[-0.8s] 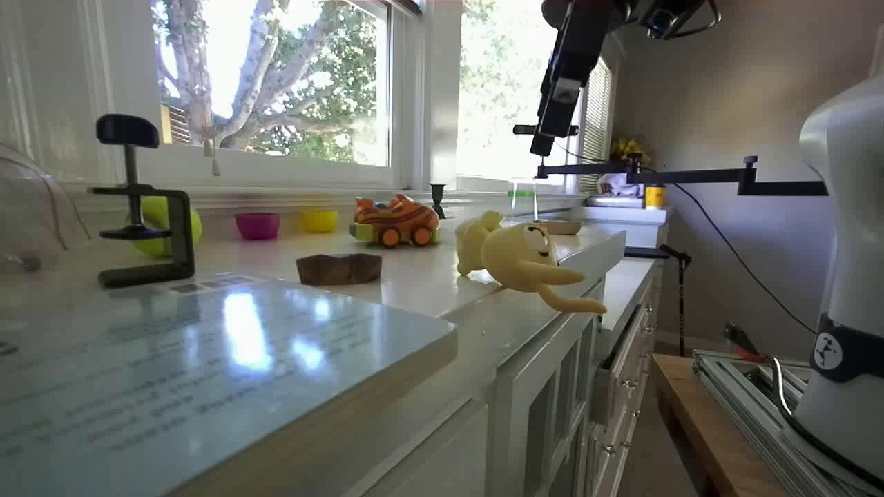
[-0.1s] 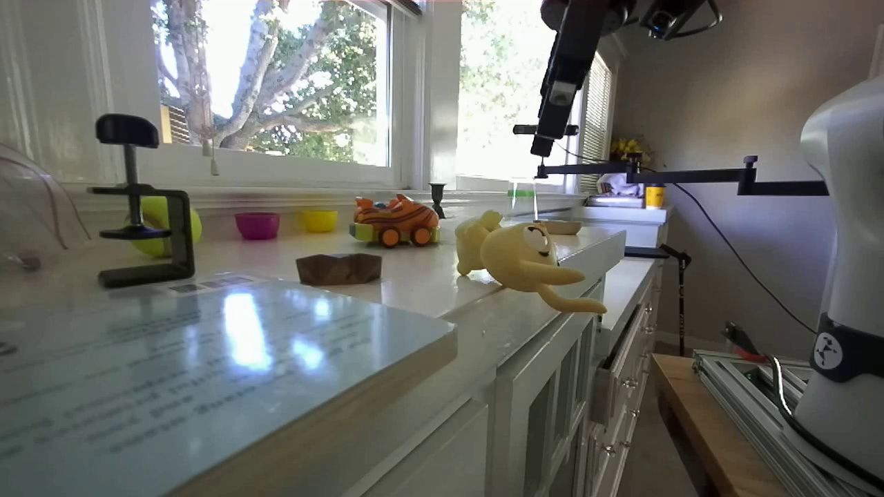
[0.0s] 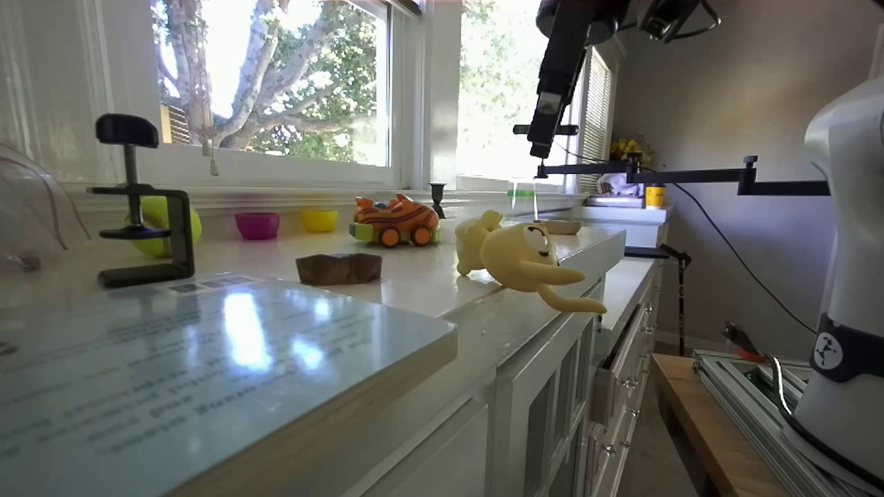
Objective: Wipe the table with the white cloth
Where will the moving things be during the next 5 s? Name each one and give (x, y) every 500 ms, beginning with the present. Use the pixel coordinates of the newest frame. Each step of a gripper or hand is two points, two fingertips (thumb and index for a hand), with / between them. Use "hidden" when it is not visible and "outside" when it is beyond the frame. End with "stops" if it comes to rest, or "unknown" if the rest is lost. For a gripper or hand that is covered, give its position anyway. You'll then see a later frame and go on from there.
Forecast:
gripper: (538, 157)/(538, 146) (539, 172)/(516, 174) (530, 195)/(500, 199) (530, 198)/(501, 202) (517, 213)/(487, 217) (498, 228)/(466, 233) (478, 226)/(446, 231) (475, 231)/(449, 234) (475, 231)/(449, 234) (479, 226)/(447, 230) (470, 229)/(454, 232)

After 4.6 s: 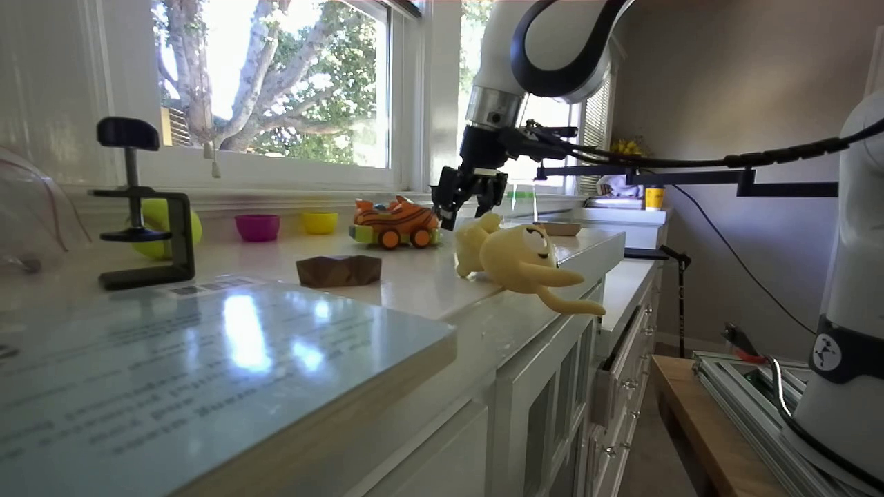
white cloth: (453, 228) (465, 226) (477, 224) (493, 224) (485, 224) (481, 225) (484, 226) (479, 228) (470, 227) (485, 228) (479, 228)
yellow cup: (655, 197) (655, 197) (655, 197) (655, 197) (655, 197) (655, 197) (655, 197) (655, 197) (655, 197) (655, 197) (691, 177)
flat black tablet: (641, 253) (641, 253) (641, 253) (641, 253) (641, 253) (641, 253) (641, 253) (641, 253) (639, 248) (634, 228) (720, 237)
human hand on the left: outside outside outside outside outside outside (721, 222)/(721, 228) (672, 192)/(667, 197) (662, 198)/(655, 201) (660, 196)/(649, 198) (691, 173)/(689, 177)
human hand on the right: outside outside outside outside outside outside outside outside (665, 241)/(666, 253) (656, 212)/(653, 226) (731, 211)/(733, 221)
gripper: (478, 226)/(448, 231) (468, 228)/(455, 231) (465, 227)/(465, 227) (511, 228)/(511, 228) (492, 229)/(491, 229) (469, 234)/(469, 234) (512, 229)/(512, 229) (493, 230)/(493, 230) (471, 231)/(471, 231) (508, 226)/(508, 226) (489, 226)/(489, 226)

